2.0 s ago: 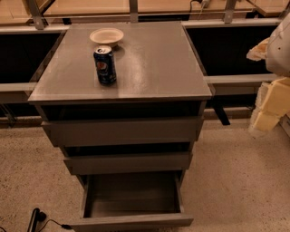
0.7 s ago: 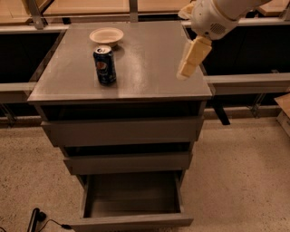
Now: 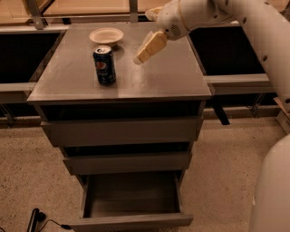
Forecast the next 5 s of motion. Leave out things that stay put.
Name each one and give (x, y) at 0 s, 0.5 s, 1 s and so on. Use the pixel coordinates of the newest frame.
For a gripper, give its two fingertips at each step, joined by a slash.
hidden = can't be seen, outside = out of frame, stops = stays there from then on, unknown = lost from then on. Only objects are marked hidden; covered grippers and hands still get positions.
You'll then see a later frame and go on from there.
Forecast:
blue Pepsi can: (105, 65) (105, 65) (105, 65) (105, 65) (105, 65) (108, 64) (110, 63) (125, 70) (140, 77) (161, 103) (165, 110)
robot gripper with yellow fingers: (137, 61)/(147, 14) (114, 62)/(126, 21) (98, 64)/(112, 27) (92, 70)/(105, 35) (89, 72)/(100, 42) (91, 66)/(97, 41) (93, 59)/(94, 40) (109, 65)/(111, 46) (126, 71)/(129, 53) (146, 98)/(151, 79) (150, 106)/(156, 87)

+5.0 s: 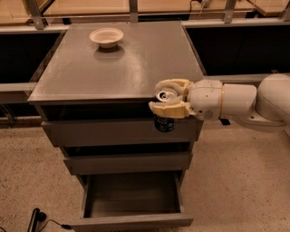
blue Pepsi can: (165, 110) (163, 126) (161, 141) (159, 152) (158, 154) (167, 167) (173, 182) (171, 182) (155, 186) (142, 193) (141, 197)
robot gripper with yellow fingers: (150, 106)/(156, 87) (150, 124)/(155, 106) (149, 142)/(154, 124) (149, 155)/(153, 137) (149, 157)/(152, 139) (158, 171)/(160, 153) (165, 186)/(166, 170) (164, 187)/(164, 170) (148, 191)/(148, 176) (135, 197)/(135, 183) (134, 200)/(135, 187)

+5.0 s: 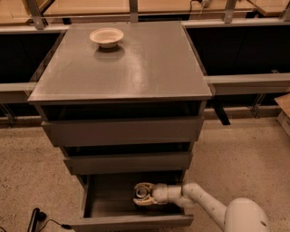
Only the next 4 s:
blue Pepsi can: (141, 197) (144, 199) (148, 202) (152, 201) (154, 200) (153, 200) (152, 201) (152, 203) (153, 206)
robot gripper with yellow fingers: (134, 200)/(135, 187) (137, 202)/(138, 189) (142, 205)/(143, 193) (146, 205)/(147, 192) (148, 204)/(148, 192) (147, 204)/(147, 192) (146, 205)/(147, 193) (147, 210)/(147, 188) (152, 220)/(151, 181)

